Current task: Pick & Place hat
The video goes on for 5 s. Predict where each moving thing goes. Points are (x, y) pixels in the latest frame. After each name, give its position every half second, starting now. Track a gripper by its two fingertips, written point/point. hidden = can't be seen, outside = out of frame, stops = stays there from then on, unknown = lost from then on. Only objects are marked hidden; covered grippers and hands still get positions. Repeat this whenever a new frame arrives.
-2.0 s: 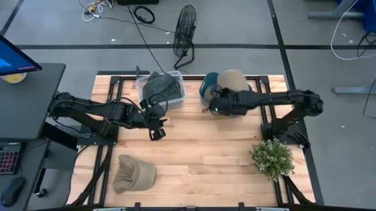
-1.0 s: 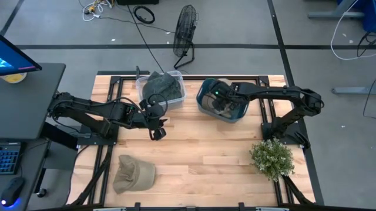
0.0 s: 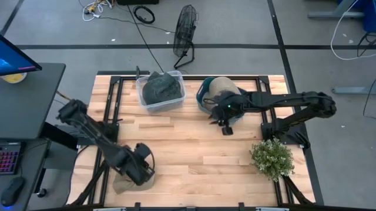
tan cap: (134, 175) (134, 175) (134, 174) (139, 171) (154, 164) (178, 152) (181, 144) (183, 140) (196, 119) (223, 91) (227, 85)
robot's left gripper: (141, 161)/(145, 165) (131, 172)/(136, 175) (131, 173)/(138, 177) (138, 171)/(141, 174) (153, 168)/(153, 168) (176, 157)/(176, 157) (180, 151)/(180, 151) (182, 146)/(181, 149) (181, 143)/(179, 151) (173, 126)/(175, 133) (159, 98)/(161, 105)
robot's right gripper: (210, 124)/(209, 119) (199, 141)/(196, 133) (197, 145)/(193, 136) (194, 144)/(190, 135) (190, 156)/(184, 147) (185, 161)/(180, 153) (187, 154)/(185, 147) (187, 150)/(186, 149) (191, 139)/(191, 139) (215, 101)/(216, 100) (220, 91)/(220, 91)

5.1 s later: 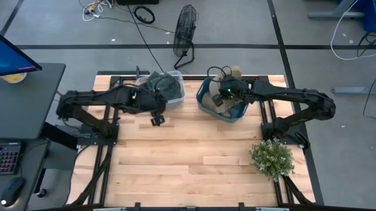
tan cap: (222, 96) (222, 97) (221, 99) (220, 100) (220, 100) (220, 101) (221, 102) (222, 102) (223, 103) stops
tan cap: (226, 86) (222, 90) (219, 92) (220, 92) (220, 93) (222, 96) (223, 98) (225, 99) (226, 100) (227, 101) (231, 104)
robot's left gripper: (159, 98)/(162, 106) (168, 102)/(171, 109) stops
robot's right gripper: (219, 90)/(219, 90) (213, 98)/(214, 98) (211, 103)/(214, 101) (220, 102)/(225, 96) (215, 84)/(216, 82) (214, 90)/(214, 90) (216, 103)/(216, 103) (218, 101)/(218, 100) (226, 100)/(227, 100) (220, 84)/(220, 84) (220, 97)/(220, 97)

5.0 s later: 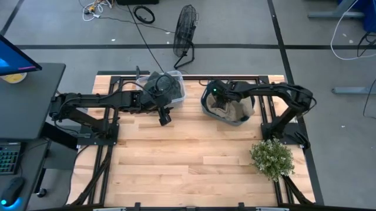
robot's left gripper: (170, 101)/(173, 108) (170, 101)/(173, 108) (170, 101)/(173, 108) (170, 101)/(173, 108) (170, 101)/(173, 108) (171, 101)/(174, 108) (165, 97)/(167, 105) (161, 111)/(163, 118) (157, 114)/(158, 121) (154, 116)/(155, 122) (153, 115)/(154, 121)
robot's right gripper: (220, 97)/(220, 97) (218, 98)/(218, 98) (239, 94)/(239, 94) (235, 95)/(235, 95) (230, 102)/(230, 102) (226, 101)/(226, 101) (223, 104)/(223, 104) (220, 116)/(220, 116) (227, 119)/(227, 119) (230, 120)/(230, 120) (230, 121)/(230, 121)

